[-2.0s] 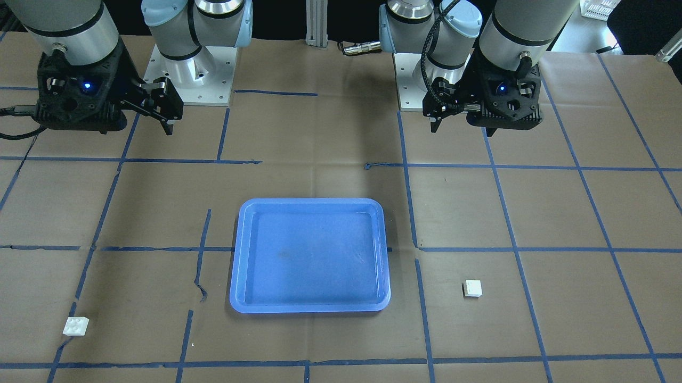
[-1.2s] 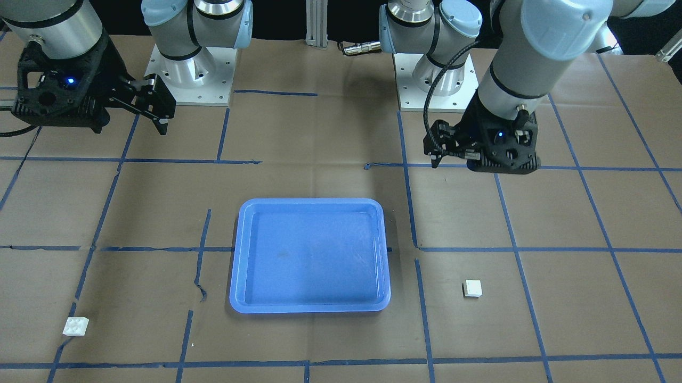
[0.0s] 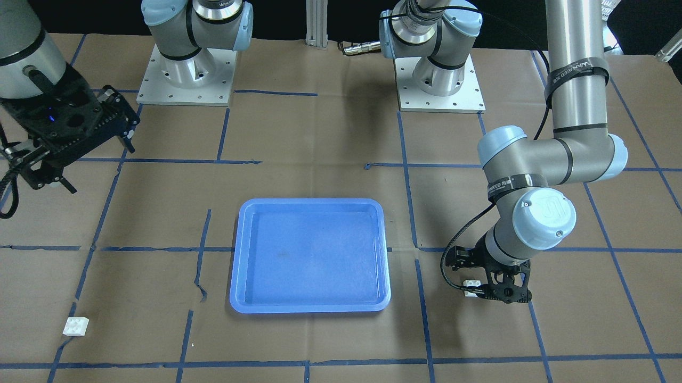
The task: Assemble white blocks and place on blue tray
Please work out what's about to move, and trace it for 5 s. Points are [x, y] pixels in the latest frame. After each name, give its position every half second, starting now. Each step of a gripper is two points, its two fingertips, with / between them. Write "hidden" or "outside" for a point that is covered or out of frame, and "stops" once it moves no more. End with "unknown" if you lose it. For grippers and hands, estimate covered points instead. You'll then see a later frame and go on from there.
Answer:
white block: [472, 288] [473, 290] [475, 292] [443, 281] [391, 262] [340, 244] [331, 245] [325, 247] stops
white block: [76, 327] [76, 327] [76, 327] [76, 327] [76, 327] [76, 327] [76, 326] [77, 325] [72, 322] [63, 319] [54, 315]
robot's left gripper: [498, 260]/[458, 258] [491, 272]/[457, 269] [484, 278]/[466, 277] [471, 275]/[455, 271] [400, 262]/[390, 251] [349, 244]/[345, 230] [338, 246]/[337, 233] [334, 249]/[332, 235] [328, 247]/[327, 232] [326, 249]/[323, 217] [335, 216]/[330, 178]
robot's right gripper: [128, 151]/[74, 186] [48, 186]/[11, 237] outside [26, 283]/[2, 337] [63, 289]/[48, 336] [74, 293]/[62, 338] [76, 297]/[65, 341] [78, 301]/[69, 338] [79, 308]/[73, 332] [71, 313]/[66, 330] [55, 308]/[49, 326]

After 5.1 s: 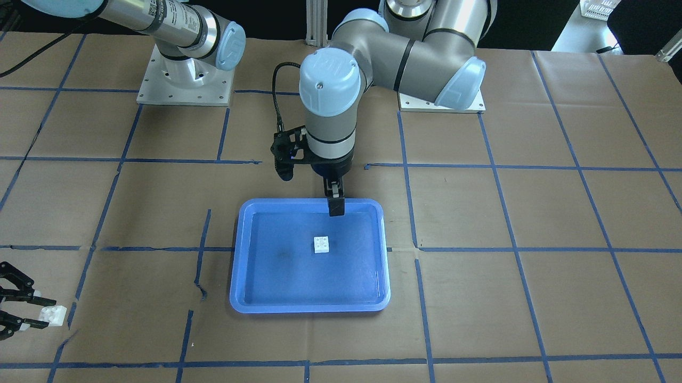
white block: [53, 315] [130, 294] [207, 273] [252, 261] [280, 255] [308, 248] stops
robot's left gripper: [337, 209]/[332, 171] [373, 148]/[359, 108] [421, 123]/[389, 89] [471, 117]/[419, 99] [479, 108]/[425, 113] [477, 103]/[424, 111] [480, 107]/[426, 107] [493, 109]/[439, 108] stops
robot's right gripper: [56, 306]/[49, 324] [108, 273]/[103, 291] [202, 258]/[199, 274] [278, 251]/[275, 265] [301, 245]/[299, 258] [311, 240]/[309, 253] stops

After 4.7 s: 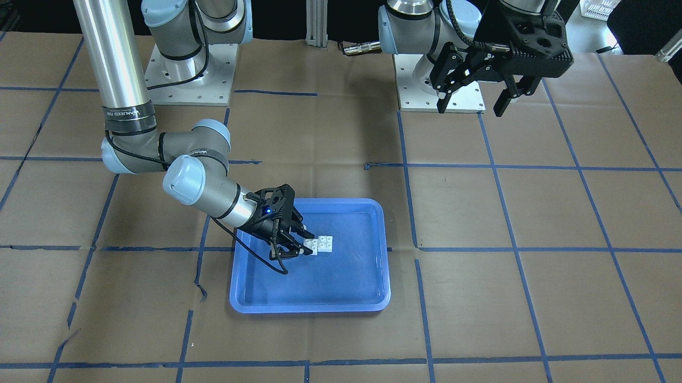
robot's right gripper: [312, 239]/[310, 252] [312, 237]/[310, 250] [312, 237]/[311, 250] [312, 232]/[310, 253] [311, 226]/[306, 260] [306, 231]/[297, 267] [282, 222]/[269, 260] [225, 208]/[196, 247] [179, 179]/[126, 198] [165, 142]/[107, 136] [171, 142]/[116, 135]

